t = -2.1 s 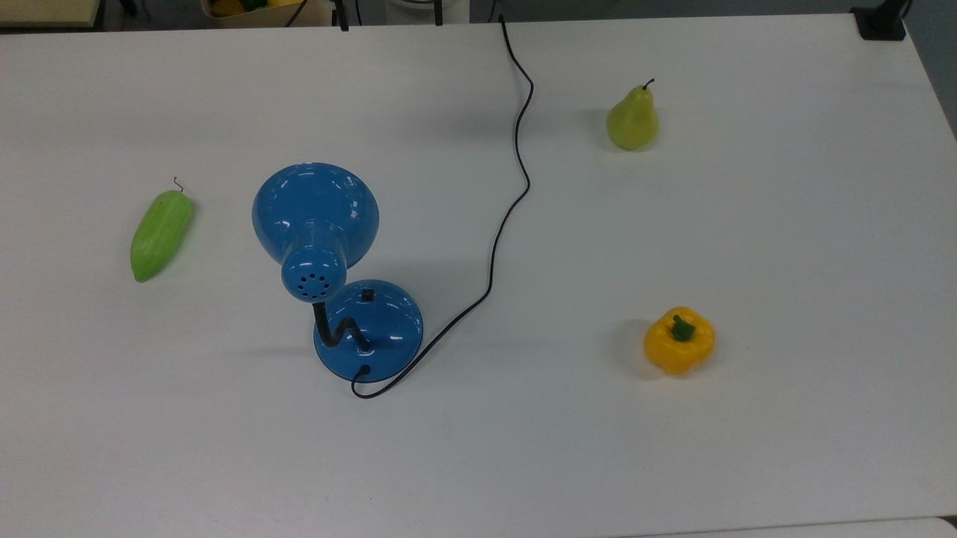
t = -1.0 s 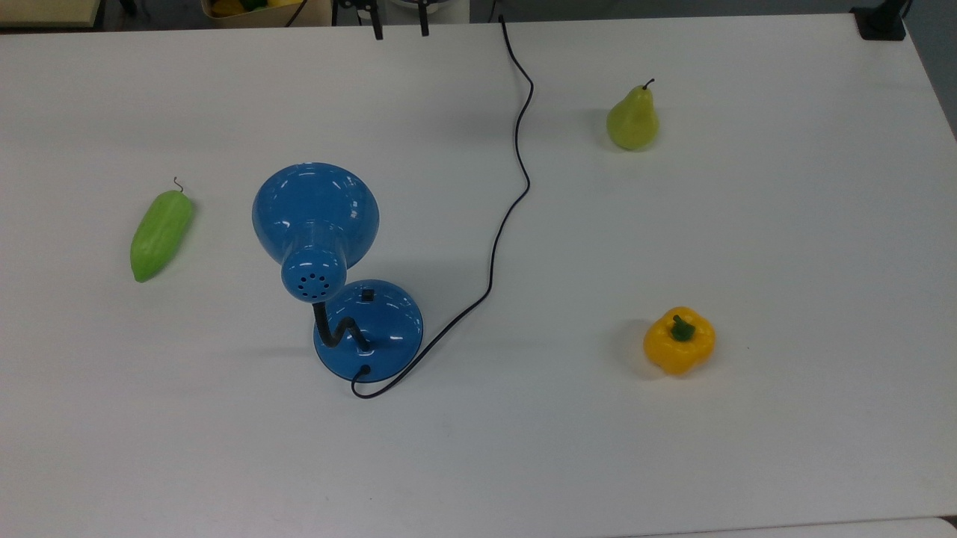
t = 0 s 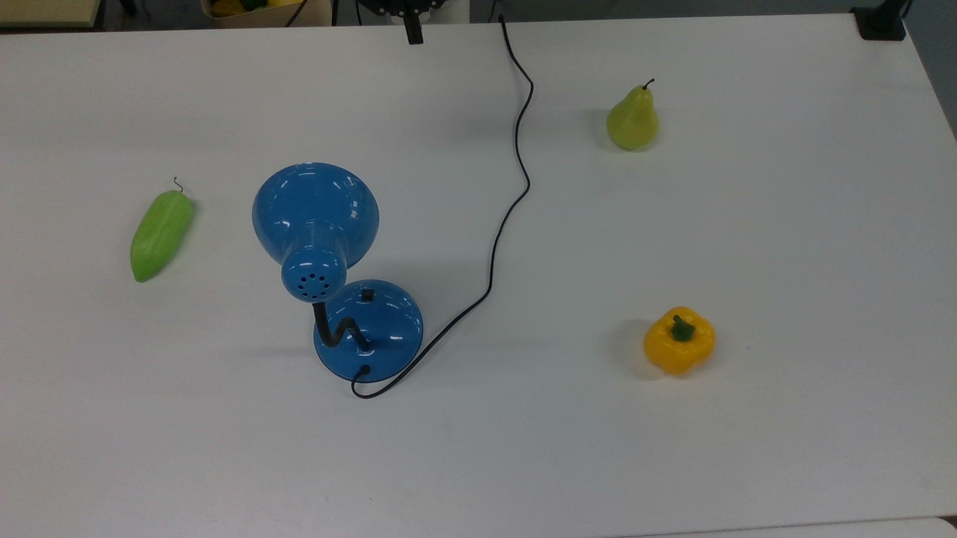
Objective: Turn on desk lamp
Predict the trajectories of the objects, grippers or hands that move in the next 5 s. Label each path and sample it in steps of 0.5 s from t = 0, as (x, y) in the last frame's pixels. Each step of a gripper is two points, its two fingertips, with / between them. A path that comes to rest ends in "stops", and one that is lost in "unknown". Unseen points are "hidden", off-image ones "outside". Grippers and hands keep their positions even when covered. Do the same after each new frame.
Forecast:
black two-finger gripper: (413, 42)/(420, 42) (412, 80)/(419, 79) (404, 130)/(412, 130) (400, 177)/(407, 177) (392, 218)/(399, 218) (378, 256)/(384, 256) (371, 278)/(377, 278) (368, 291)/(376, 291) (366, 299)/(372, 299) stops

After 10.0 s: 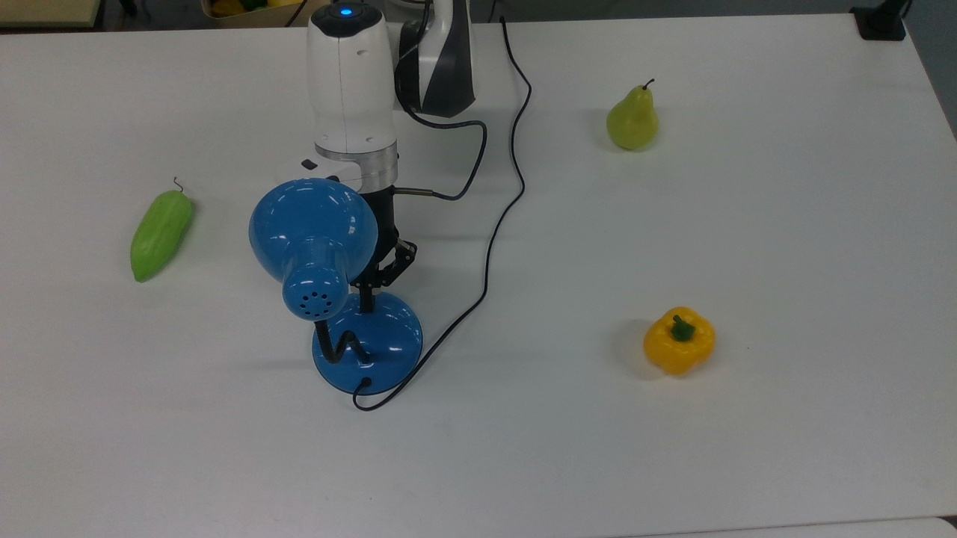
black two-finger gripper: (363, 309)/(369, 309) (356, 310)/(362, 310) (349, 311)/(355, 311) (350, 312)/(356, 312) (350, 313)/(357, 313) (350, 314)/(357, 314) (351, 314)/(357, 314) (351, 316)/(358, 316) (353, 313)/(360, 313) (360, 248)/(377, 248) (355, 130)/(410, 133)

